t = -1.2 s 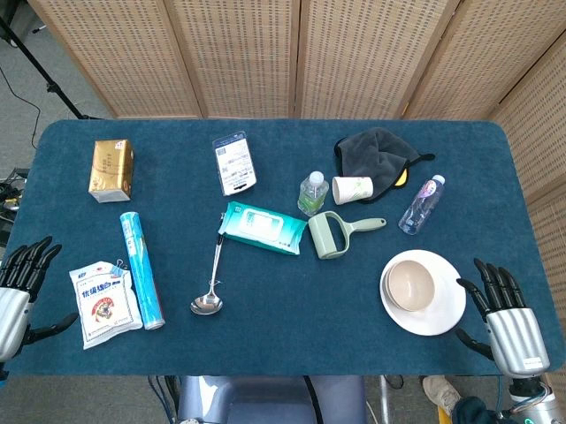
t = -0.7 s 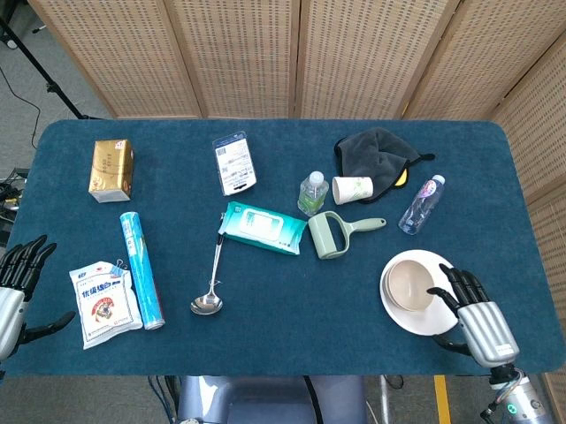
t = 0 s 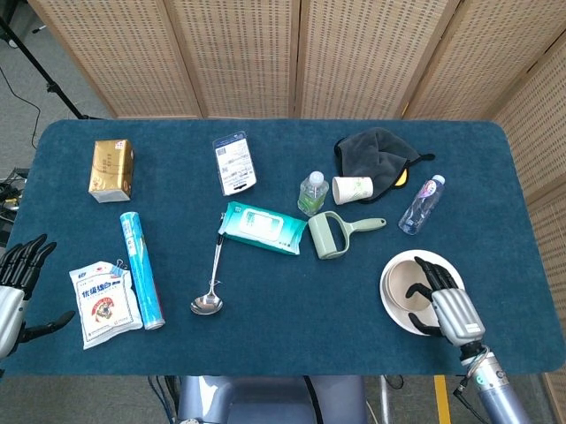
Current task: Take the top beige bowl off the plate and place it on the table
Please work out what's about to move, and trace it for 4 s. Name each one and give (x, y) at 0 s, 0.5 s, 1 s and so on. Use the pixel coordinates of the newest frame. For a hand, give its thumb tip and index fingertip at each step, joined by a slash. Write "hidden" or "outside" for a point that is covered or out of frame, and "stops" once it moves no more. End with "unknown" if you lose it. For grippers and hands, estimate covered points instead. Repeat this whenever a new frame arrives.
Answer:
beige bowl: (411, 285) (411, 285) (415, 284) (413, 281) (401, 276) (350, 283) (317, 296) stops
right robot hand: (409, 314)/(407, 296) (411, 313)/(409, 297) (412, 311)/(414, 304) (411, 309)/(414, 304) (402, 306)/(405, 301) (358, 311)/(359, 306) (330, 323)/(322, 305) (359, 322)/(344, 276) (400, 313)/(391, 256)

